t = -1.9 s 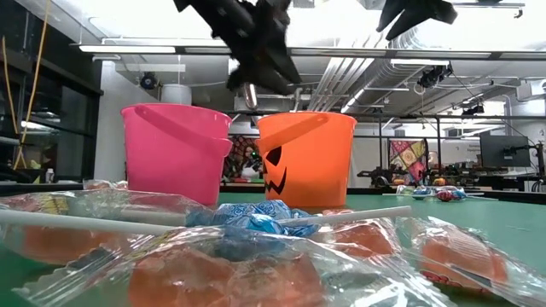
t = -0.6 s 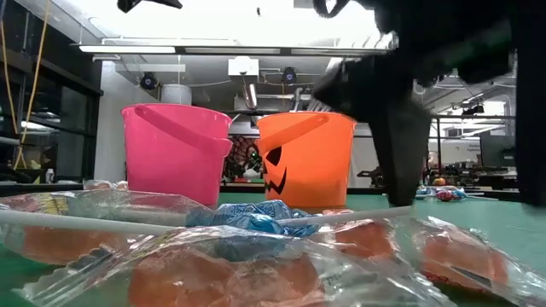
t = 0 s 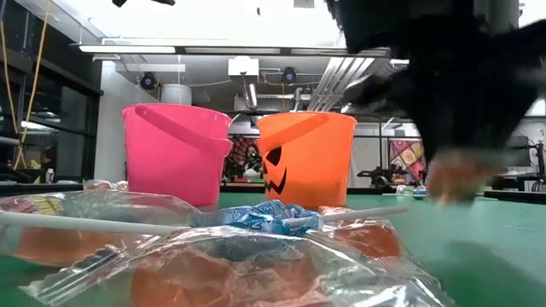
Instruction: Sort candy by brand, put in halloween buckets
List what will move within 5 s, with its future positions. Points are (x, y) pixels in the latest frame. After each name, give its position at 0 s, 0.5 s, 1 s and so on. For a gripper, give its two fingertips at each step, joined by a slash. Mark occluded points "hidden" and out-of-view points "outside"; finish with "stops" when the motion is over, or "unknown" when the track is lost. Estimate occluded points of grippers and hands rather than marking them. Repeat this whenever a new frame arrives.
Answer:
orange wrapped candy: (456, 177) (336, 27) hidden hidden hidden hidden hidden hidden hidden hidden hidden
small clear-wrapped candy: (406, 190) (406, 190) (406, 190) (406, 190) (406, 190) (406, 190) (405, 189) (353, 129) hidden hidden hidden
robot's left gripper: (175, 4)/outside (155, 2)/outside (154, 1)/outside (165, 13)/outside (195, 31)/(205, 20) (199, 38)/(209, 27) (141, 57)/(152, 56) (103, 48)/(112, 46) (121, 47)/(127, 35) (175, 40)/(179, 24) (163, 93)/(174, 89)
robot's right gripper: (461, 206)/(454, 205) (344, 47)/(344, 47) (306, 96)/(315, 105) (371, 132)/(389, 134) (397, 179)/(418, 179) (409, 198)/(430, 195) (407, 198)/(408, 198) (352, 144)/(352, 144) (303, 87)/(303, 87) (298, 98)/(313, 108) (341, 64)/(358, 76)

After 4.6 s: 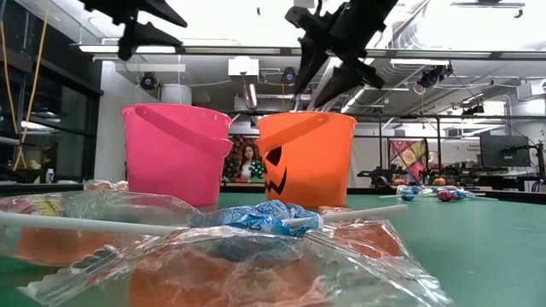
robot's left gripper: (183, 44)/(187, 27) (157, 106)/(168, 105) (158, 166)/(170, 165) (178, 183)/(187, 183) (177, 189)/(185, 189) (188, 161)/(188, 161) (266, 43)/(266, 43) (304, 89)/(312, 79) (267, 8)/outside (145, 79)/(100, 16) (159, 189)/(135, 151)
robot's right gripper: (295, 95)/(314, 106) (356, 58)/(373, 70) (365, 44)/(382, 60) (359, 80)/(384, 96) (349, 72)/(375, 91) (365, 75)/(389, 92) (389, 66)/(410, 80) (393, 31)/(411, 50) (383, 9)/(402, 36) outside/(372, 17) outside/(373, 30)

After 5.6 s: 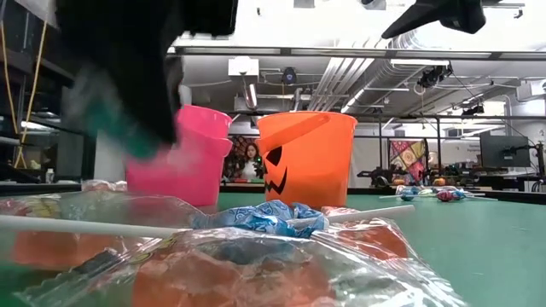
robot's left gripper: (180, 145)/(179, 142) (297, 34)/(297, 34) (297, 124)/(304, 116) (255, 65)/(263, 49) (222, 17)/outside (221, 3)/outside outside outside outside outside outside
robot's right gripper: (364, 5)/(383, 37) outside/(362, 0) outside/(349, 11) (386, 123)/(410, 127) (396, 162)/(415, 163) (401, 193)/(418, 192) (389, 170)/(390, 170) (317, 98)/(318, 99) (303, 121)/(311, 126) (302, 12)/(313, 52) (408, 79)/(370, 122)

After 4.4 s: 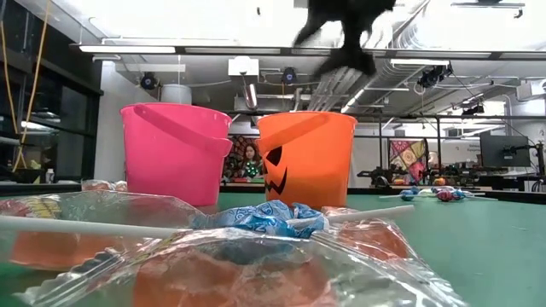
orange wrapped candy: (369, 239) (369, 239) (369, 239) (378, 197) (393, 127) (403, 85) hidden hidden hidden hidden hidden
red wrapped candy: (122, 187) (122, 187) (122, 187) (122, 187) (122, 187) (122, 187) (122, 187) (122, 187) (122, 187) (122, 187) (134, 173)
blue lollipop: (290, 224) (290, 224) (290, 224) (285, 225) (276, 226) (271, 227) stops
robot's left gripper: outside outside outside outside outside outside outside outside (180, 113)/(193, 108) (138, 173)/(152, 175) (115, 181)/(132, 186)
robot's right gripper: (293, 53)/(310, 81) (430, 35)/(390, 99) (393, 146)/(323, 146) (381, 247)/(324, 220) (416, 247)/(404, 243) (371, 70)/(371, 70) (318, 94)/(318, 95) (300, 85)/(311, 97) (286, 44)/(302, 62) (289, 50)/(307, 68) (308, 67)/(325, 81)

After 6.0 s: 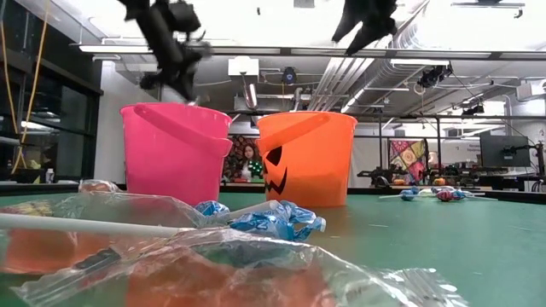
orange wrapped candy: (82, 233) (82, 233) (82, 233) (82, 233) (82, 233) (94, 221) (124, 193) (201, 2) (296, 83) hidden hidden
red wrapped candy: (195, 104) (276, 62) hidden hidden hidden hidden hidden hidden hidden hidden hidden
robot's left gripper: (193, 105)/(193, 105) (280, 58)/(280, 57) (301, 102)/(313, 86) outside (155, 7)/outside (81, 211)/outside (53, 203)/(43, 201) outside (288, 85)/(288, 85) (284, 126)/(288, 118) (246, 1)/outside
robot's right gripper: (334, 44)/(347, 56) (346, 24)/(359, 38) (344, 17)/(359, 36) (342, 4)/(361, 29) (339, 1)/(359, 29) (337, 11)/(357, 37) (339, 12)/(357, 37) (340, 13)/(357, 37) (336, 16)/(358, 39) (338, 23)/(362, 43) (377, 117)/(407, 123)

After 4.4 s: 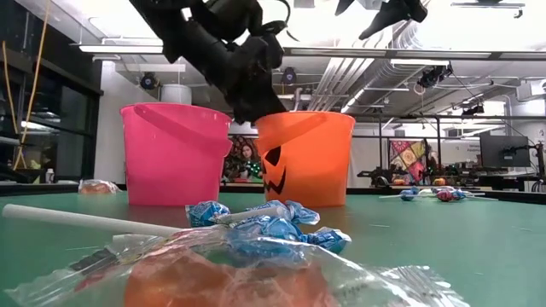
pale wrapped candy: (426, 193) (426, 193) (426, 193) (426, 193) (370, 144) (314, 96) hidden hidden hidden hidden hidden
robot's left gripper: (290, 128)/(292, 124) (259, 24)/(261, 4) outside outside outside outside outside outside outside outside outside
robot's right gripper: (336, 19)/(359, 40) (374, 101)/(404, 107) (411, 172)/(437, 169) (415, 200)/(438, 194) (410, 176)/(413, 176) (313, 100)/(315, 101) (303, 91)/(311, 100) (313, 23)/(321, 59) outside/(372, 31) outside/(359, 140) outside

